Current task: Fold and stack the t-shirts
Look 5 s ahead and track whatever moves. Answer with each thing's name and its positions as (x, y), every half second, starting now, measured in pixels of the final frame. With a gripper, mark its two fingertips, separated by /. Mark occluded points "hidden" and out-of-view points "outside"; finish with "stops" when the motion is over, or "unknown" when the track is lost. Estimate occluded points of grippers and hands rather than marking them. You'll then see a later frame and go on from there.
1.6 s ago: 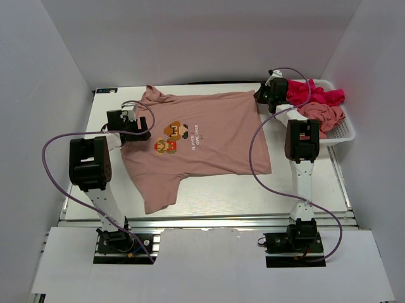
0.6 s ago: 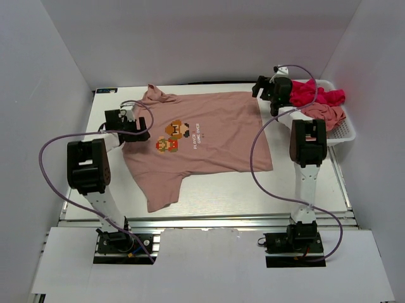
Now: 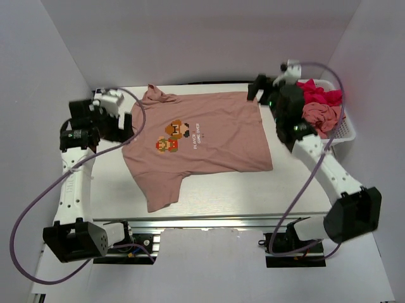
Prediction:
robot's left gripper: (113, 128)/(133, 134) (120, 176)/(136, 184) (135, 176)/(147, 181) (131, 183)/(143, 187) (129, 183)/(140, 188) (128, 193)/(138, 197) (142, 172)/(155, 180) (136, 165)/(151, 164) (144, 173)/(160, 172) (130, 150)/(148, 149) (105, 157)/(122, 157)
robot's right gripper: (250, 84)/(271, 86) (263, 143)/(282, 149) (258, 157)/(276, 162) (255, 153)/(272, 159) (260, 144)/(277, 152) (263, 154)/(280, 162) (251, 153)/(267, 158) (250, 156)/(267, 160) (246, 160)/(263, 162) (245, 158)/(263, 160) (248, 160)/(267, 161)

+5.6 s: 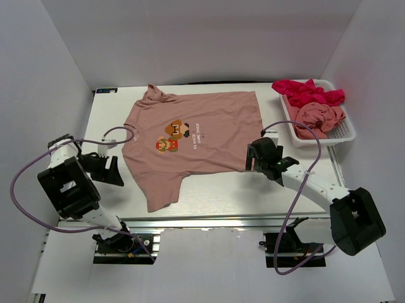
robot's left gripper: (114, 182)/(124, 184) (121, 172)/(130, 173) (112, 119)/(125, 121) (139, 115)/(150, 115) (141, 110)/(153, 111) (140, 100)/(152, 100) (132, 86)/(146, 84) (121, 107)/(138, 111) (125, 167)/(141, 172) (127, 153)/(143, 158) (124, 153)/(140, 158)
robot's right gripper: (251, 163)/(269, 164) (248, 148)/(266, 149) (242, 112)/(258, 115) (234, 107)/(249, 107) (236, 102)/(249, 105) (239, 94)/(251, 98) (238, 86)/(251, 86) (242, 111)/(259, 113) (261, 155)/(279, 162) (256, 151)/(273, 158) (246, 128)/(262, 133)

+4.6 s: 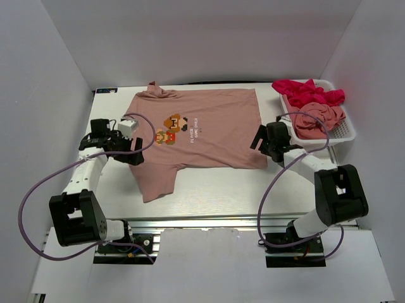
robot's left gripper: (128, 155)/(143, 160) (124, 154)/(140, 158) (122, 155)/(137, 158) (124, 153)/(139, 155) (124, 151)/(139, 152) (123, 149)/(138, 150) (122, 152)/(137, 153) (123, 153)/(137, 154) (115, 136)/(131, 137) (112, 102)/(127, 103) (125, 101)/(138, 101)
robot's right gripper: (254, 144)/(271, 150) (247, 121)/(262, 126) (250, 101)/(263, 104) (246, 97)/(257, 99) (246, 96)/(257, 98) (249, 97)/(257, 99) (251, 99)/(255, 100) (252, 101)/(252, 101) (251, 103)/(251, 103) stops

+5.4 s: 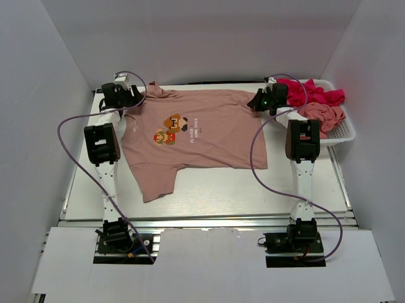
pink t-shirt with pixel-art print: (190, 133) (190, 133) (190, 133) (190, 133) (190, 133) (190, 133) (190, 133) (190, 132) (188, 123) (185, 91) (180, 85)
robot's left gripper: (135, 98)/(144, 98) (134, 100)/(143, 101) (129, 101)/(141, 103) (125, 101)/(137, 103) (137, 99)/(137, 99) (138, 99)/(138, 99) (132, 92)/(132, 92) (130, 89)/(130, 89) (127, 78)/(127, 78) (104, 33)/(104, 33) (85, 22)/(85, 22)
robot's right gripper: (248, 104)/(248, 104) (248, 104)/(248, 104) (248, 104)/(248, 104) (248, 103)/(248, 103) (248, 102)/(248, 102) (248, 100)/(248, 100) (253, 88)/(253, 88) (255, 88)/(255, 88) (261, 81)/(261, 81) (278, 34)/(278, 34) (290, 28)/(290, 28)

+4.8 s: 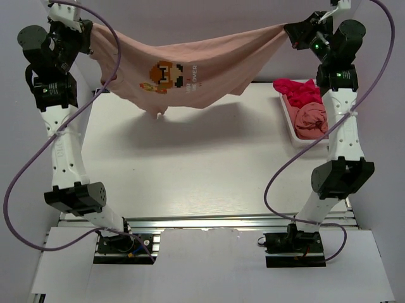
pink t-shirt with pixel-art print: (180, 71) (181, 115) (183, 159) (188, 168) (187, 147) (185, 138) stops
robot's left gripper: (90, 21)/(90, 21) (73, 25)/(73, 25) (54, 91)/(54, 91) (76, 116)/(76, 116) (99, 99)/(99, 99) (110, 92)/(110, 92) (123, 88)/(126, 88) (112, 80)/(131, 82) (94, 120)/(118, 125) (90, 170)/(109, 170) (109, 181)/(122, 182)
robot's right gripper: (287, 25)/(287, 25) (307, 27)/(307, 27) (319, 80)/(319, 80) (308, 102)/(308, 102) (290, 97)/(290, 97) (256, 81)/(256, 81) (247, 85)/(247, 85) (244, 82)/(261, 82) (254, 108)/(273, 112) (253, 140)/(271, 144) (248, 146)/(266, 151)

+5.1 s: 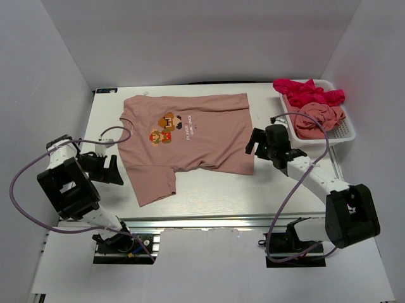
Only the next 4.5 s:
robot's left gripper: (111, 182)/(123, 183) (114, 197)/(128, 199) (114, 185)/(130, 189) (125, 188)/(135, 194) (132, 203)/(142, 205) (131, 202)/(142, 203) (134, 174)/(144, 177) (137, 176)/(137, 176) (128, 172)/(128, 172) (123, 168)/(123, 168)
robot's right gripper: (247, 147)/(265, 152) (245, 140)/(262, 145) (245, 145)/(262, 150) (243, 150)/(259, 157) (245, 145)/(261, 152) (245, 141)/(262, 148) (245, 142)/(262, 148) (246, 144)/(262, 149) (245, 157)/(261, 163) (236, 168)/(250, 173)

